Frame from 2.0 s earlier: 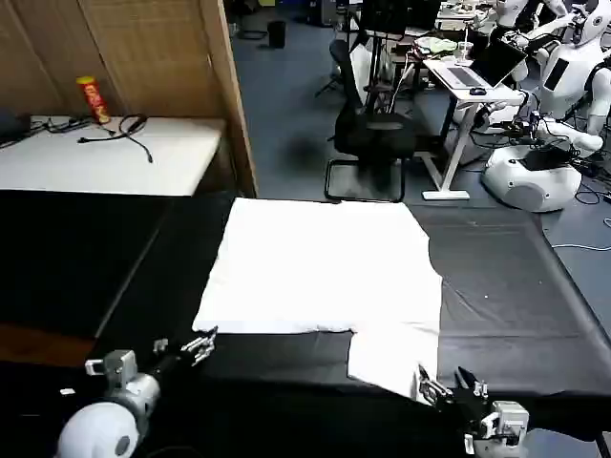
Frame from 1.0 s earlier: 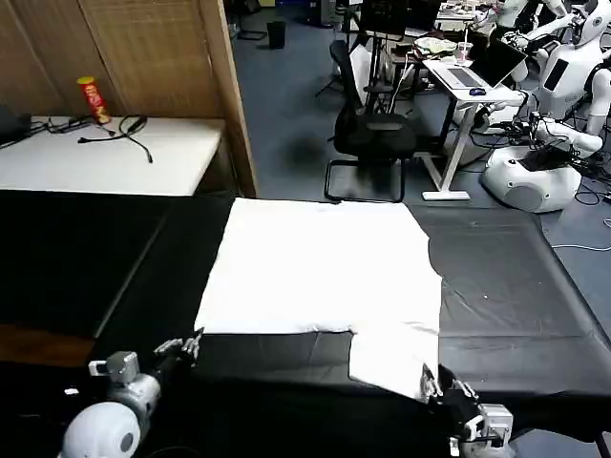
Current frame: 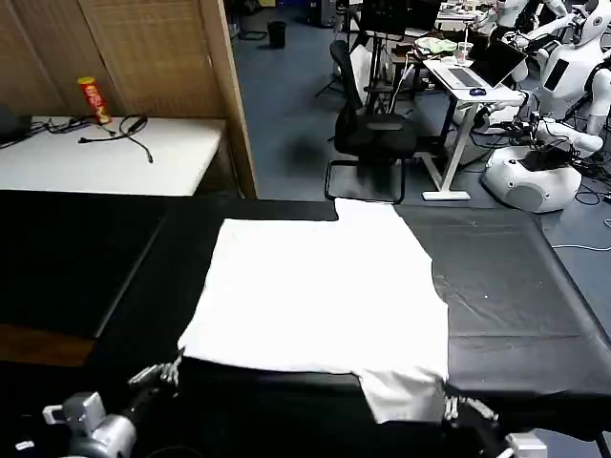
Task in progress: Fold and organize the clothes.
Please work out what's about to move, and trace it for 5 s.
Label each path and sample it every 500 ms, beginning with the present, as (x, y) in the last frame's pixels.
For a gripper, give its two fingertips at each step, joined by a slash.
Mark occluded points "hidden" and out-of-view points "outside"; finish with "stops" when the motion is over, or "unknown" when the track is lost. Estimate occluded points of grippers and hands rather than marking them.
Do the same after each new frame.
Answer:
white printed T-shirt: (328, 304) (326, 276) (324, 271) (323, 267) (325, 269) (324, 273) (322, 289) (318, 299) (315, 309) stops
left gripper: (184, 347)/(181, 350) (188, 302)/(185, 304) (197, 291)/(194, 291) (205, 281)/(202, 279) (213, 296)/(188, 298) (201, 311)/(197, 314) (184, 324)/(177, 327) (187, 298)/(166, 302) (190, 271)/(155, 276) (210, 251)/(182, 248) (219, 250)/(210, 248)
right gripper: (443, 384)/(448, 384) (439, 311)/(443, 312) (427, 296)/(432, 298) (414, 281)/(422, 283) (413, 314)/(443, 309) (427, 331)/(433, 331) (439, 341)/(448, 340) (429, 312)/(450, 307) (418, 283)/(452, 274) (397, 240)/(427, 236) (385, 235)/(397, 231)

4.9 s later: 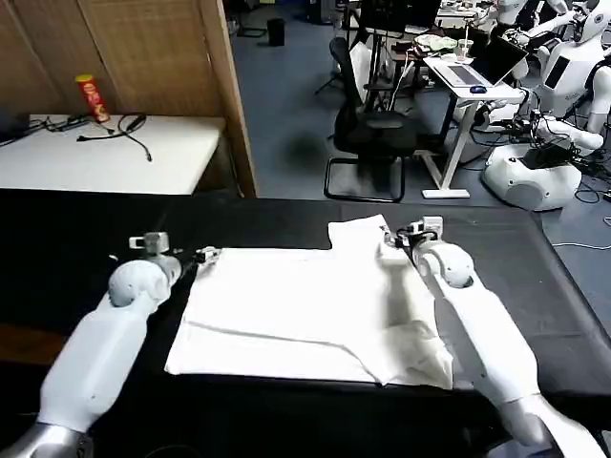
white printed T-shirt: (314, 311) (314, 311) (312, 316) (309, 321) (309, 325) (309, 329) (309, 332) (309, 333) (309, 333) (311, 331) (319, 313)
left gripper: (220, 250)/(209, 247) (215, 251)/(212, 249) (202, 261)/(199, 259) (190, 271)/(187, 270) (187, 286)/(177, 285) (186, 303)/(169, 302) (185, 319)/(160, 319) (185, 298)/(153, 292) (196, 298)/(182, 301) (192, 298)/(189, 296) (209, 274)/(202, 270)
right gripper: (385, 234)/(398, 231) (387, 238)/(391, 234) (399, 255)/(404, 252) (411, 271)/(417, 269) (413, 283)/(423, 280) (412, 293)/(427, 289) (412, 303)/(432, 298) (409, 282)/(444, 277) (392, 280)/(416, 277) (407, 277)/(412, 276) (410, 264)/(419, 261)

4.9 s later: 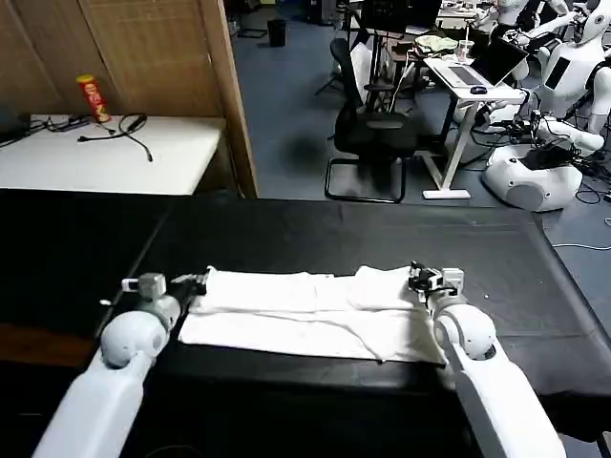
white printed T-shirt: (319, 313) (320, 314) (320, 314) (324, 313) (285, 307) (242, 302) (266, 303) (286, 304) stops
left gripper: (210, 274)/(207, 271) (207, 277)/(181, 268) (216, 295)/(186, 299) (211, 295)/(206, 298) (168, 291)/(165, 289) (139, 279)/(136, 277) (236, 280)/(229, 280) (321, 282)/(308, 283) (341, 284)/(315, 282) (289, 274)/(255, 269) (250, 279)/(215, 275)
right gripper: (411, 264)/(414, 261) (406, 263)/(437, 260) (405, 269)/(439, 265) (400, 267)/(434, 263) (400, 264)/(435, 261) (394, 268)/(430, 265) (404, 274)/(440, 272) (410, 280)/(446, 277) (394, 284)/(429, 278) (356, 293)/(389, 282) (339, 298)/(371, 285)

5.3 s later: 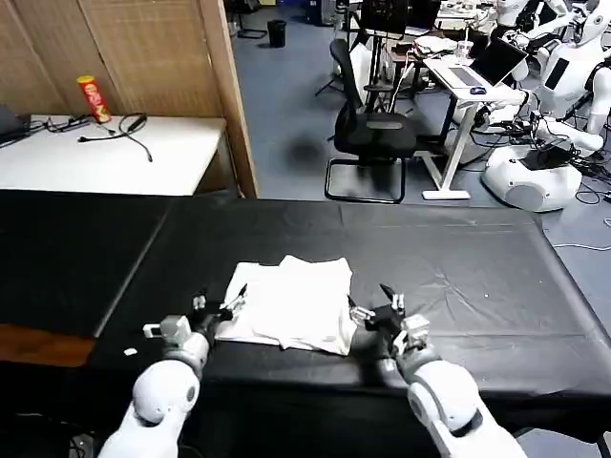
white printed T-shirt: (287, 304) (286, 304) (226, 291) (178, 265) (217, 277) (249, 295) (257, 296) (281, 292) (306, 290) stops
left gripper: (247, 283)/(210, 281) (242, 288)/(227, 292) (179, 271)/(175, 273) (170, 256)/(164, 256) (264, 277)/(250, 273) (297, 292)/(270, 282) (270, 292)/(230, 278) (250, 296)/(203, 284) (246, 303)/(203, 294) (239, 328)/(196, 320) (220, 358)/(175, 353)
right gripper: (347, 295)/(380, 283) (352, 286)/(386, 274) (359, 279)/(394, 269) (364, 278)/(399, 270) (358, 290)/(393, 283) (333, 298)/(363, 293) (311, 297)/(331, 295) (337, 288)/(347, 286) (376, 286)/(402, 277) (410, 306)/(452, 299) (429, 353)/(474, 350)

